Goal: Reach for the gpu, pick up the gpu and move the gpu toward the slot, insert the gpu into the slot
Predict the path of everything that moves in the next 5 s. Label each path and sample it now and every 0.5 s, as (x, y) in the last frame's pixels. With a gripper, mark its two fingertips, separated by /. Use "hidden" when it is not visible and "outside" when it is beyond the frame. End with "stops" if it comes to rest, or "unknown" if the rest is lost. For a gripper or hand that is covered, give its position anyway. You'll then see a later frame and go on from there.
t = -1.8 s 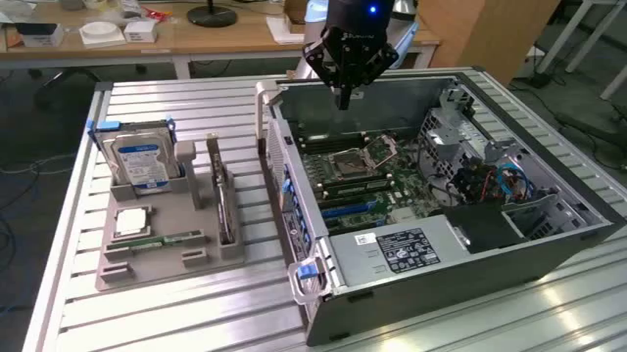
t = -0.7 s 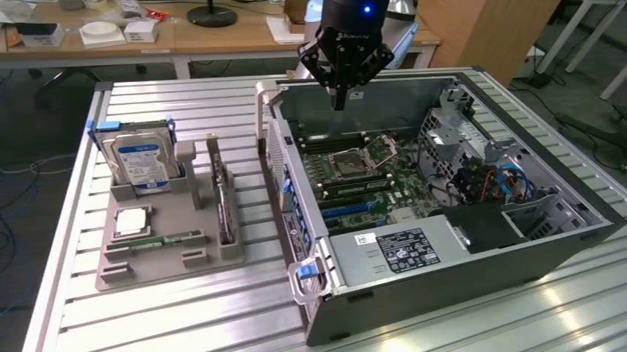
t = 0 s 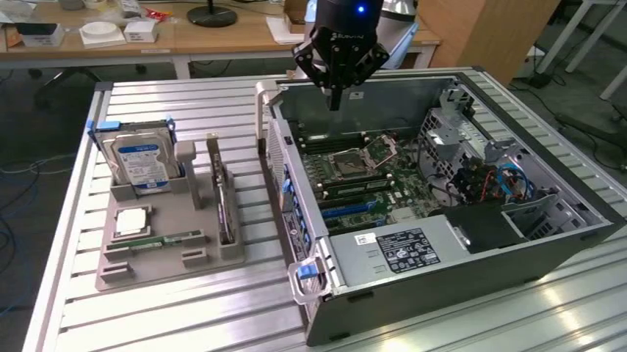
gripper: (331, 108)/(330, 108) (327, 108)/(326, 108) (323, 109)/(323, 109) (319, 109)/(319, 109) (315, 110)/(315, 110) (312, 110)/(312, 110) (309, 110)/(309, 110) (306, 111)/(306, 111) (302, 111)/(302, 111) (299, 111)/(299, 111) (295, 111)/(295, 111)

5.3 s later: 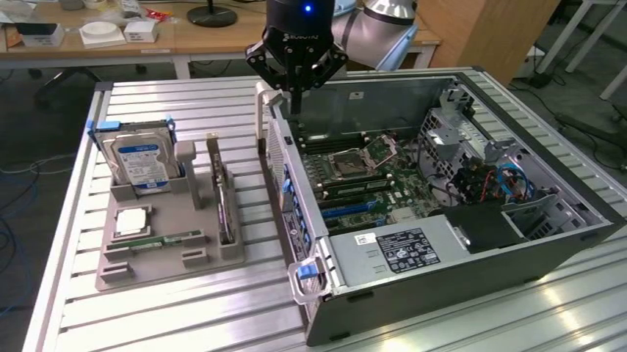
gripper: (293, 112)/(293, 112) (290, 112)/(290, 112) (287, 112)/(286, 112) (284, 113)/(283, 113) (280, 113)/(280, 113) (277, 113)/(277, 113) (274, 113)/(274, 113) (271, 114)/(271, 114) (267, 114)/(267, 114) (262, 115)/(262, 115) (258, 115)/(258, 115)

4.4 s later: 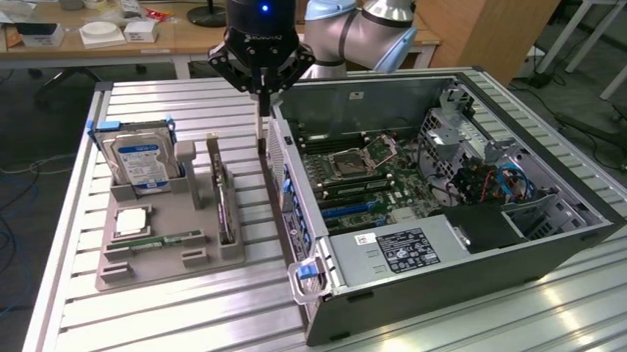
gripper: (263, 114)/(263, 114) (259, 115)/(259, 115) (256, 115)/(256, 115) (253, 115)/(253, 115) (251, 116)/(251, 116) (249, 116)/(249, 116) (247, 116)/(247, 116) (245, 116)/(245, 116) (243, 116)/(243, 116) (240, 117)/(240, 117) (237, 117)/(237, 117)

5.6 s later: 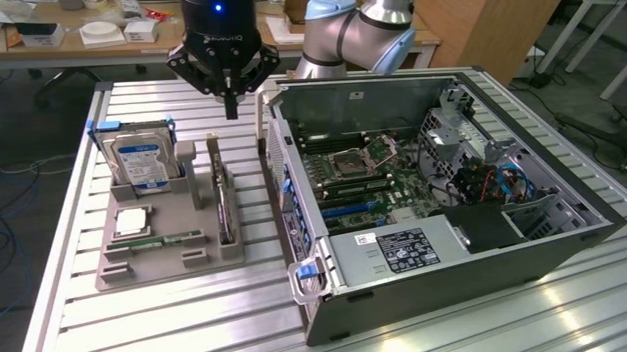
gripper: (231, 117)/(231, 118) (226, 118)/(226, 118) (221, 119)/(220, 119) (215, 119)/(214, 119) (209, 120)/(209, 120) (207, 120)/(207, 120) (207, 120)/(207, 120) (207, 120)/(207, 120) (211, 120)/(202, 120) (219, 119)/(194, 120) (225, 118)/(186, 120)

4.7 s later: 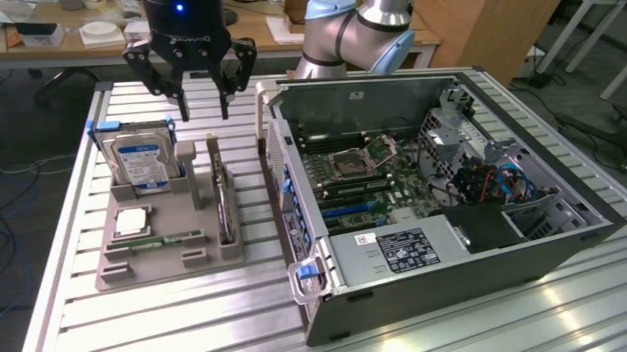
gripper: (222, 118)/(189, 120) (224, 119)/(186, 122) (224, 125)/(186, 127) (225, 130)/(188, 133) (225, 135)/(188, 139) (226, 140)/(189, 144) (226, 146)/(190, 150) (227, 151)/(192, 155) (228, 154)/(193, 159) (228, 158)/(194, 163) (229, 163)/(194, 168)

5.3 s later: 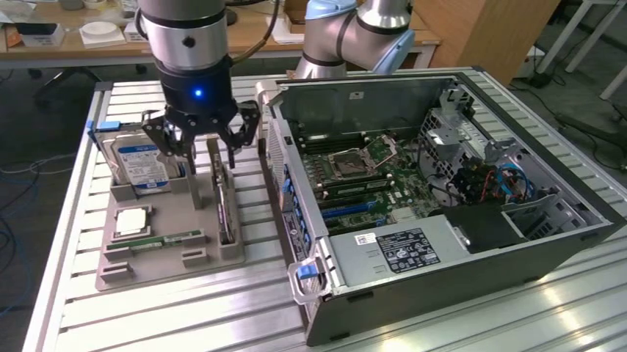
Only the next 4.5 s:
gripper: (230, 167)/(195, 172) (231, 172)/(197, 177) (232, 177)/(198, 183) (233, 184)/(200, 190) (236, 188)/(203, 194) (237, 192)/(204, 198) (237, 196)/(205, 201) (238, 199)/(206, 205) (238, 203)/(207, 209) (239, 205)/(207, 211)

